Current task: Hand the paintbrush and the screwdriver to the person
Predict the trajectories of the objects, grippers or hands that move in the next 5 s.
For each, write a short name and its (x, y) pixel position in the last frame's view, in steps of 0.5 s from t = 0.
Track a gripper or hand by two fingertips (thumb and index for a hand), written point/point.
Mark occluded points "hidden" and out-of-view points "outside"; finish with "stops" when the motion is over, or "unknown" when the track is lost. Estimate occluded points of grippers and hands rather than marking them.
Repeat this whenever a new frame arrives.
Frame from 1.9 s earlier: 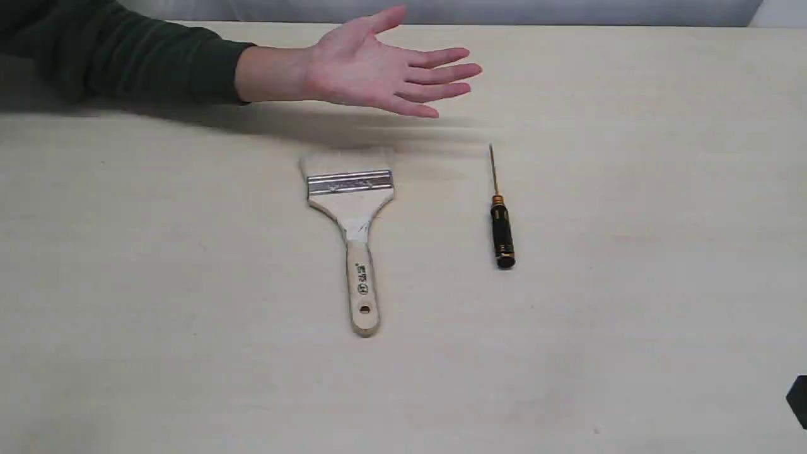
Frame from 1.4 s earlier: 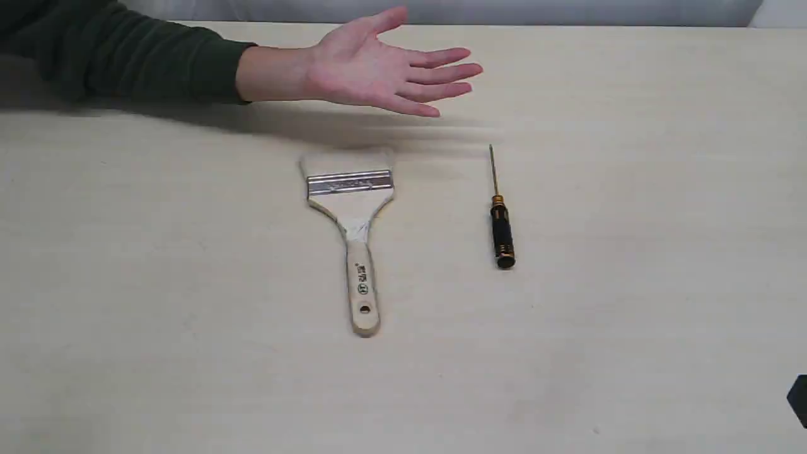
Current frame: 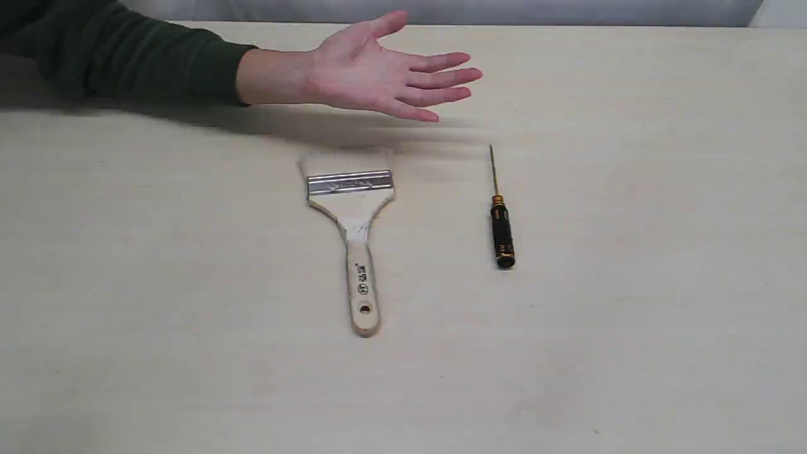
black and gold screwdriver: (499, 214) (499, 214) (499, 214) (499, 214) (499, 214) (499, 214) (499, 214) (499, 214) (502, 213) (505, 212) (512, 182)
person's hand: (406, 16)/(469, 57) (405, 16)/(469, 56) (405, 15)/(469, 55) (405, 14)/(470, 53) (405, 9)/(469, 45) (403, 0)/(468, 33) stops
robot's right gripper: outside outside outside outside (593, 17)/(598, 17) (537, 148)/(555, 147) (496, 188)/(543, 187) (474, 214)/(523, 210) (493, 230)/(524, 226) (501, 236)/(520, 233) (504, 229)/(522, 226)

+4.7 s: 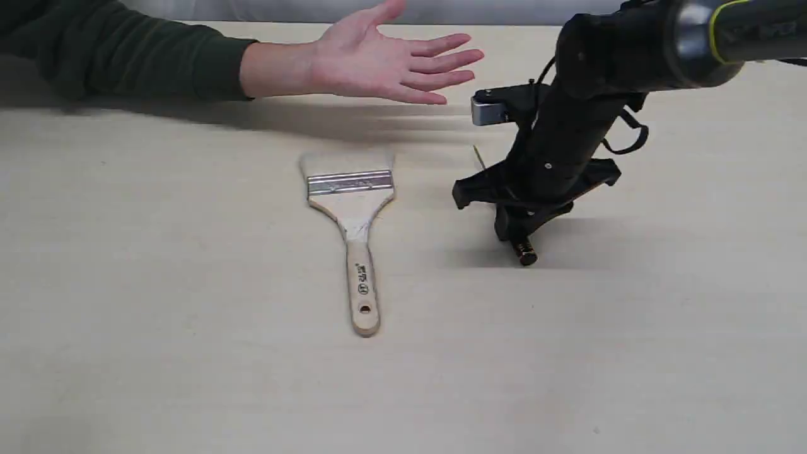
black and gold screwdriver: (506, 212) (517, 162) (528, 113) (540, 63) (472, 14) (414, 15) (408, 31) (393, 22) hidden hidden hidden
person's hand: (403, 1)/(469, 38) (404, 1)/(469, 37) (404, 1)/(469, 37) (405, 1)/(469, 37) (405, 2)/(469, 35) (405, 3)/(470, 35) (400, 3)/(460, 31) (384, 2)/(411, 18) outside outside outside
robot's right gripper: (501, 237)/(520, 234) (510, 205)/(529, 201) (576, 180)/(597, 173) (527, 80)/(549, 77) (450, 30)/(470, 27) (403, 34)/(422, 32) (397, 45)/(421, 42) (384, 11)/(434, 6) outside (426, 78)/(470, 69) (359, 146)/(401, 132)

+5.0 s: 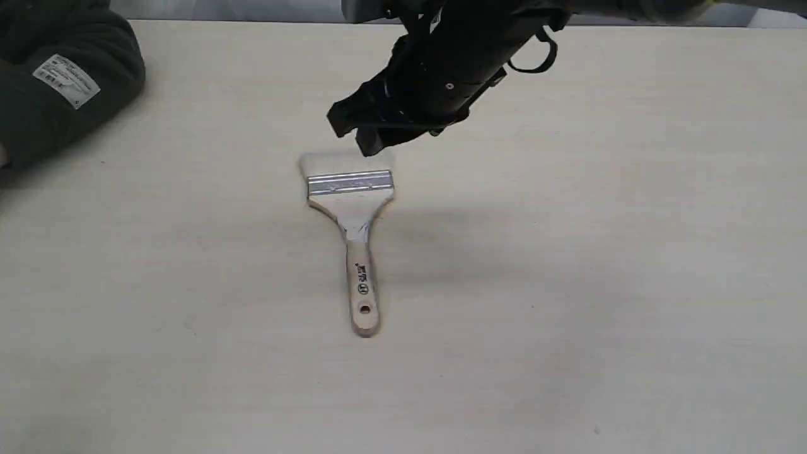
wide wooden paintbrush: (354, 230) (354, 230) (354, 230) (353, 230) (352, 229) (355, 227) (357, 224) (360, 219) (364, 213) (378, 171) (397, 106)
robot's right gripper: (359, 146)/(401, 132) (365, 227)/(416, 210) (347, 232)/(400, 219) (343, 227)/(396, 216) (319, 235)/(372, 224) (341, 246)/(390, 229) (347, 253)/(380, 236) (355, 249)/(377, 236) (363, 243)/(385, 228) (373, 224)/(397, 207) (358, 114)/(385, 97)

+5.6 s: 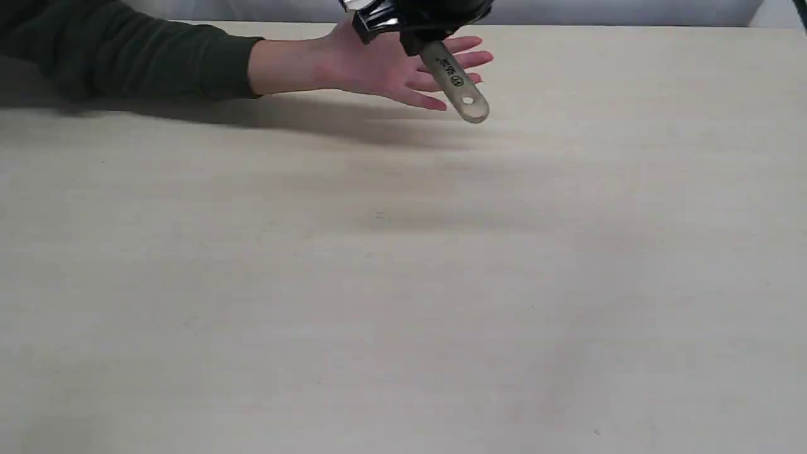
wide wooden paintbrush: (419, 28) (407, 11) (411, 18) (407, 16) (387, 6) hidden hidden hidden hidden hidden hidden
person's hand: (410, 4)/(480, 40) (403, 6)/(480, 35) (393, 10)/(479, 30) (390, 15)/(467, 24) (380, 3)/(416, 5) outside outside outside outside outside outside
robot's right gripper: (406, 42)/(431, 31) (397, 24)/(421, 13) (408, 34)/(434, 23) (401, 2)/outside outside outside (552, 57)/(584, 46) (636, 193)/(641, 191) (676, 229)/(682, 226) (747, 240)/(753, 236) outside

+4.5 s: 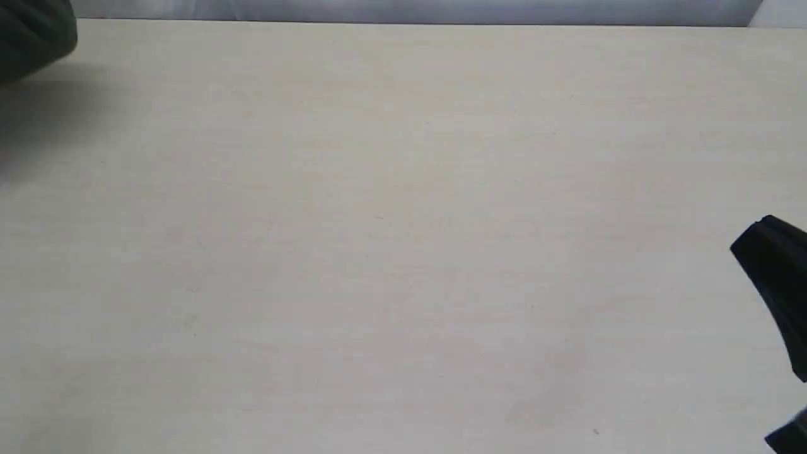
robot's right gripper: (747, 240)/(753, 236) outside (754, 270)/(760, 266) (740, 286)/(745, 283) (737, 291)/(743, 288) outside outside outside outside outside outside

